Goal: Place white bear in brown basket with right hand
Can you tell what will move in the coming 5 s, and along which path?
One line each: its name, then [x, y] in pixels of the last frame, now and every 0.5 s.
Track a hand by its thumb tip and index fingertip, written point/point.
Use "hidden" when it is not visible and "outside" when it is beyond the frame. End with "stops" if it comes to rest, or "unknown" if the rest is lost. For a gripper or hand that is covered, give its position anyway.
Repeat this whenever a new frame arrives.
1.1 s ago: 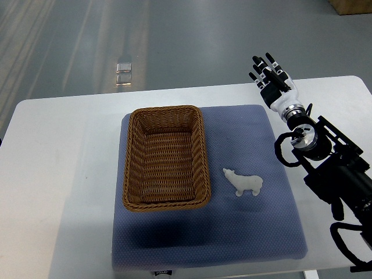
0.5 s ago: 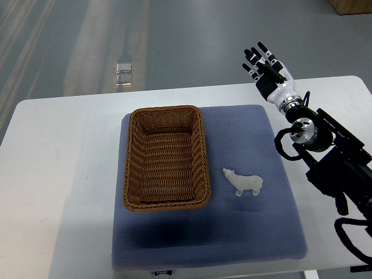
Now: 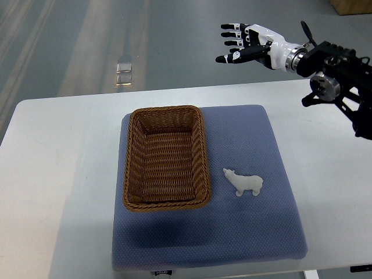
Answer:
white toy bear: [244, 183] [244, 183] [244, 183] [244, 183] [244, 183] [244, 183] [246, 174] [254, 135] [262, 71] [175, 94] [149, 131]
black and white robot hand: [217, 59]/[221, 26] [257, 113]/[237, 83] [257, 151]/[234, 120] [251, 173]/[231, 141] [247, 191]/[230, 159] [244, 196]/[230, 166] [244, 185]/[236, 161] [250, 144]/[246, 122] [260, 82]/[255, 56] [172, 104]/[167, 81] [145, 141]/[140, 120]

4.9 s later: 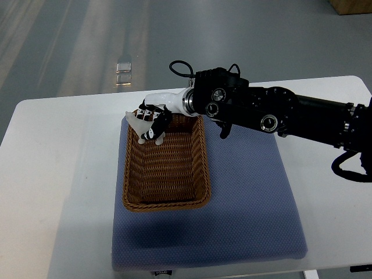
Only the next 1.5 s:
white toy bear: [146, 127] [162, 146] stops
black and white robot hand: [142, 137]/[137, 116] [158, 155]/[153, 135] [164, 159]/[153, 134] [166, 126]/[155, 92]

